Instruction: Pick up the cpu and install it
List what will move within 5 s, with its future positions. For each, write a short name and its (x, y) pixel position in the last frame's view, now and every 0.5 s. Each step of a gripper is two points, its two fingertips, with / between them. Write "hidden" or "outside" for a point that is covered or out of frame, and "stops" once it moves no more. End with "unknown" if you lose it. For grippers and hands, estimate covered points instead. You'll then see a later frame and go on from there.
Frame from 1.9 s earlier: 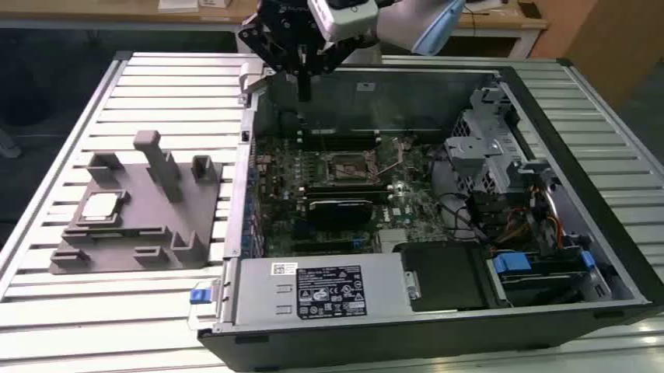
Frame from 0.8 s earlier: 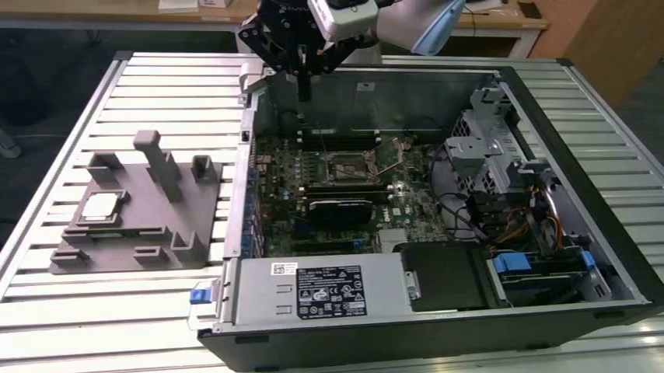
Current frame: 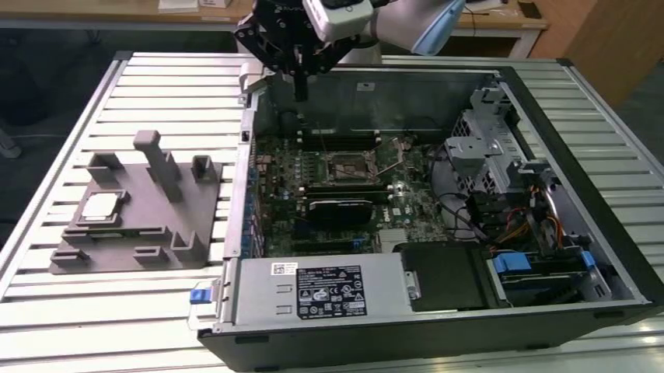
gripper: (306, 109)/(305, 109) (299, 109)/(299, 109) (291, 109)/(291, 109) (283, 109)/(283, 109) (276, 110)/(275, 110) (268, 110)/(268, 110) (261, 110)/(260, 110) (254, 110)/(253, 110) (247, 110)/(246, 110) (240, 110)/(239, 110) (234, 110)/(233, 110)

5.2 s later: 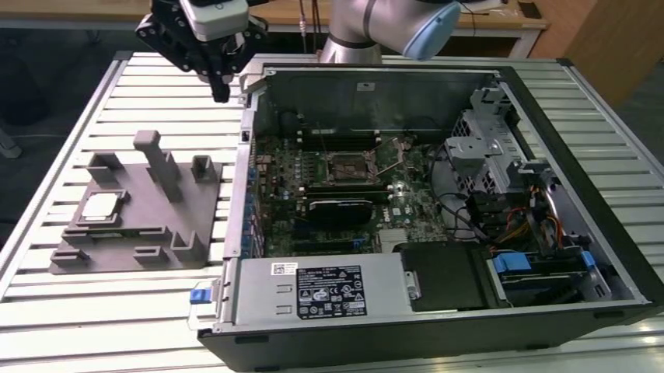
gripper: (231, 110)/(230, 110) (224, 111)/(224, 111) (217, 111)/(217, 111) (210, 111)/(210, 111) (203, 111)/(203, 111) (197, 111)/(197, 111) (191, 111)/(190, 111) (184, 111)/(184, 111) (179, 112)/(178, 112) (173, 113)/(173, 113) (168, 114)/(167, 114)

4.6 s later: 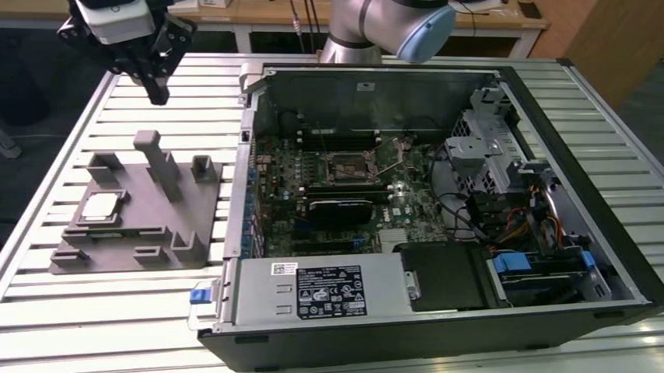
gripper: (172, 113)/(172, 113) (167, 115)/(166, 115) (163, 116)/(162, 116) (158, 117)/(158, 117) (154, 118)/(153, 118) (149, 119)/(148, 119) (144, 121)/(143, 121) (139, 122)/(139, 122) (135, 124)/(135, 124) (133, 126)/(132, 126) (130, 129)/(130, 129)

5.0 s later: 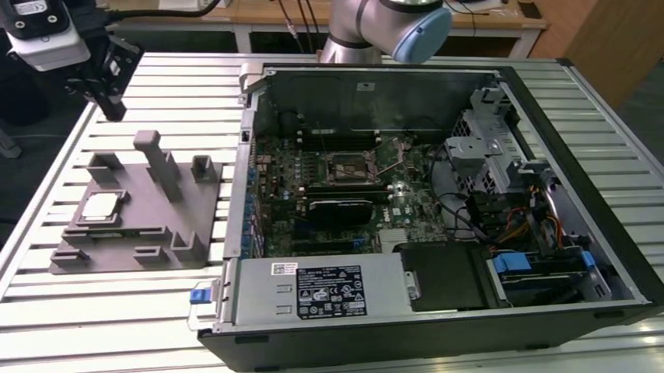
gripper: (130, 129)/(130, 129) (127, 130)/(127, 130) (124, 132)/(124, 132) (121, 134)/(120, 134) (118, 136)/(117, 136) (114, 138)/(114, 138) (112, 141)/(112, 141) (110, 145)/(110, 145) (109, 148)/(109, 148) (108, 150)/(108, 150) (107, 154)/(107, 154)

